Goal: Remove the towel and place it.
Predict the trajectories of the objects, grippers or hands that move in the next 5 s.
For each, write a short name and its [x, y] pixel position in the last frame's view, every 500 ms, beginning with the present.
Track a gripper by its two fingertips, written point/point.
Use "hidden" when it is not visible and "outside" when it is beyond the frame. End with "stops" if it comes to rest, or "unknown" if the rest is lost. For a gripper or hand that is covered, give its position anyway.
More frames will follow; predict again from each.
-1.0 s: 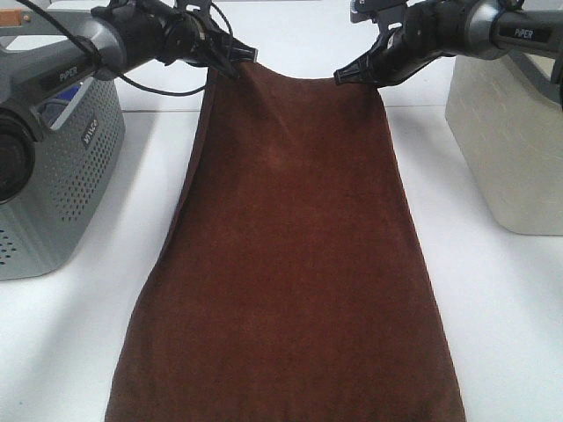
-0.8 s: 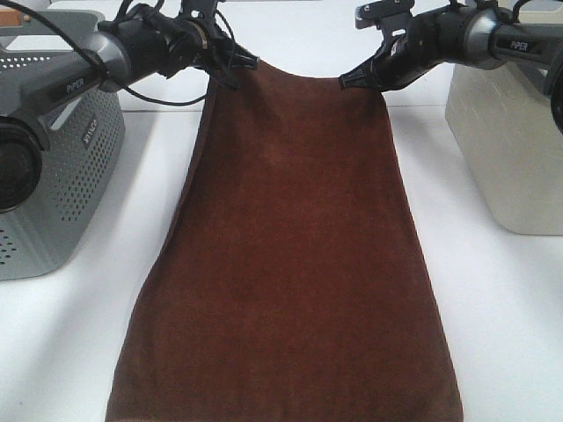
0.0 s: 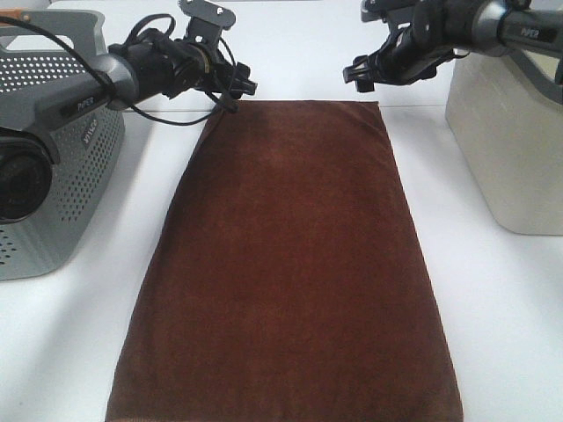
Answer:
right gripper: [362, 91]/[399, 85] [365, 47]/[419, 47] [394, 18]/[455, 20] outside outside outside outside outside outside outside outside

